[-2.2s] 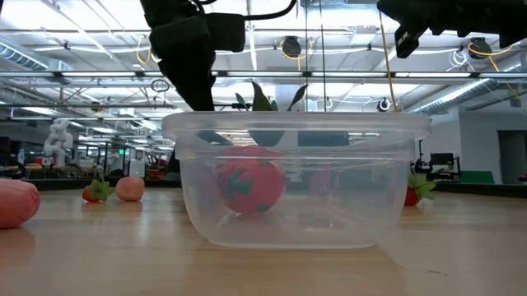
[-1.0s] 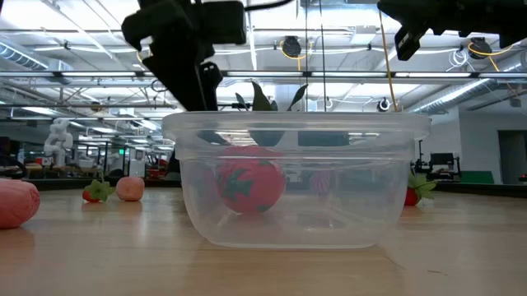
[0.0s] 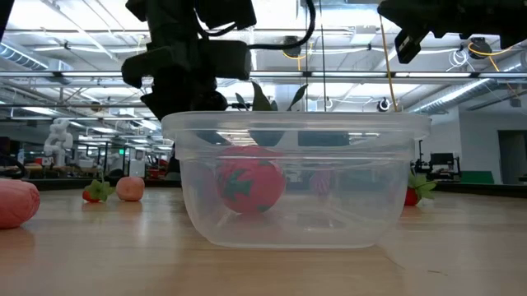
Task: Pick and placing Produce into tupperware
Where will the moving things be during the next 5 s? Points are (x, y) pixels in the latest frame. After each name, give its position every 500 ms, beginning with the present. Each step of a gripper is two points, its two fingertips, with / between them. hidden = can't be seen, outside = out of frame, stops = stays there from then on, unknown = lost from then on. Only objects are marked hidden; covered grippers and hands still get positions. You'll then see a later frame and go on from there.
purple toy grape bunch: (204, 179) (204, 179) (204, 179) (204, 179) (205, 172) (205, 163) (209, 148) (222, 108) (236, 68) (253, 53) (273, 77)
robot's left gripper: (213, 160)/(195, 159) (214, 168)/(194, 169) (212, 197)/(190, 198) (211, 203)/(191, 206) (209, 203)/(195, 205) (206, 186)/(193, 186) (205, 165)/(194, 163) (222, 129)/(212, 118) (252, 81)/(238, 54) (274, 86)/(260, 56) (298, 111)/(288, 86)
robot's right gripper: (381, 9)/(381, 9) (381, 10)/(381, 10) (381, 11)/(381, 11) (379, 14)/(379, 14) (379, 15)/(379, 15) (379, 15)/(379, 15) (377, 17)/(377, 17) stops

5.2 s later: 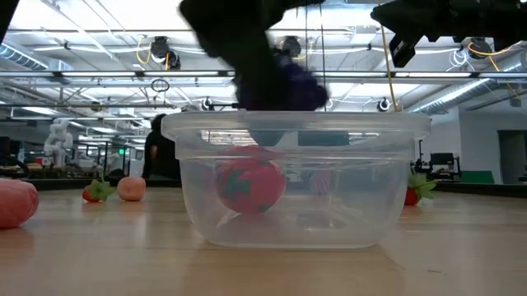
purple toy grape bunch: (282, 87) (284, 81) (287, 90) (290, 99) (292, 101) (293, 104) (294, 105) (294, 105) (293, 104) (292, 104) (305, 168)
robot's left gripper: (292, 127)/(279, 104) (298, 120)/(286, 93) (306, 118)/(298, 90) (300, 135)/(290, 114) (301, 138)/(296, 115) (305, 141)/(299, 118) (303, 145)/(297, 124) (302, 146)/(298, 123) (302, 146)/(298, 123) (300, 146)/(297, 119) (300, 147)/(299, 116)
robot's right gripper: (374, 14)/(374, 14) (374, 3)/(374, 3) (374, 2)/(374, 2) outside stops

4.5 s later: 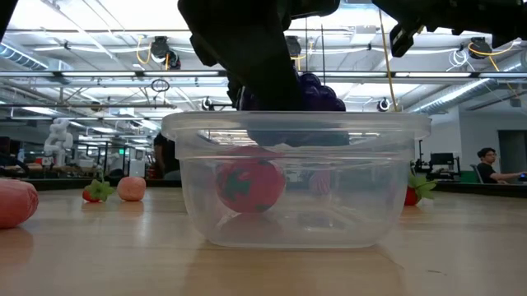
purple toy grape bunch: (292, 104) (305, 168) (315, 181) (323, 182) stops
robot's left gripper: (300, 146)/(297, 119) (300, 147)/(299, 116) (309, 141)/(308, 106) (269, 112)/(256, 89) (214, 113)/(198, 114) (180, 104)/(164, 107) (136, 120)/(130, 119) (143, 131)/(139, 130) (145, 130)/(140, 130) (148, 133)/(145, 133) (147, 164)/(142, 165)

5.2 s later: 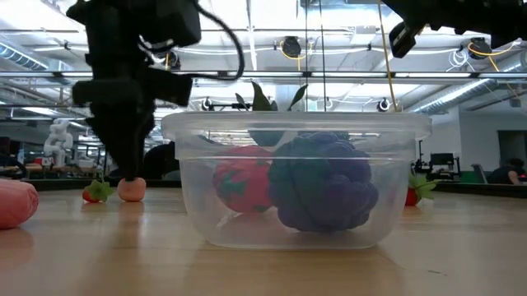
small toy peach: (131, 189) (131, 189) (131, 189) (131, 189) (131, 189) (132, 188) (142, 172) (185, 99) (225, 73) (237, 90) (242, 100)
robot's left gripper: (138, 178)/(131, 181) (141, 180)/(136, 183) (139, 198)/(134, 205) (137, 202)/(132, 208) (138, 203)/(134, 207) (139, 199)/(137, 201) (141, 192)/(139, 193) (189, 124)/(189, 119) (242, 71)/(240, 53) (284, 107)/(283, 89) (272, 134)/(269, 118)

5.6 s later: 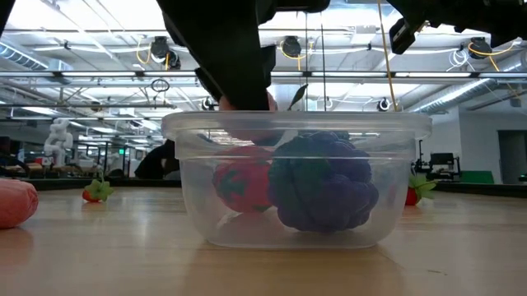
small toy peach: (248, 113) (248, 113) (247, 175) (247, 196) stops
robot's left gripper: (264, 141)/(260, 124) (265, 141)/(262, 125) (265, 147)/(263, 122) (245, 133)/(239, 112) (204, 73)/(193, 60) (154, 104)/(146, 103) (111, 134)/(107, 130) (97, 167)/(91, 164) (109, 168)/(111, 165) (104, 170)/(106, 165) (95, 179)/(91, 177)

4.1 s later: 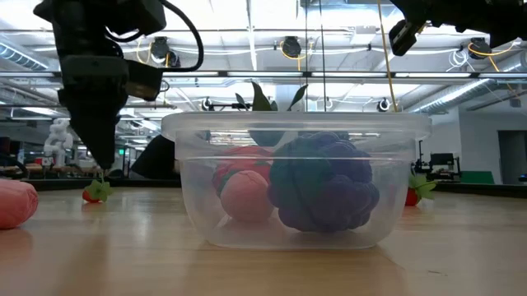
robot's left gripper: (108, 169)/(110, 165) (105, 170)/(106, 165) (91, 181)/(84, 179) (100, 178)/(83, 179) (107, 176)/(89, 179) (106, 185)/(88, 189) (103, 203)/(85, 210) (99, 206)/(87, 210) (99, 205)/(90, 208) (105, 198)/(97, 200) (99, 198)/(90, 199)

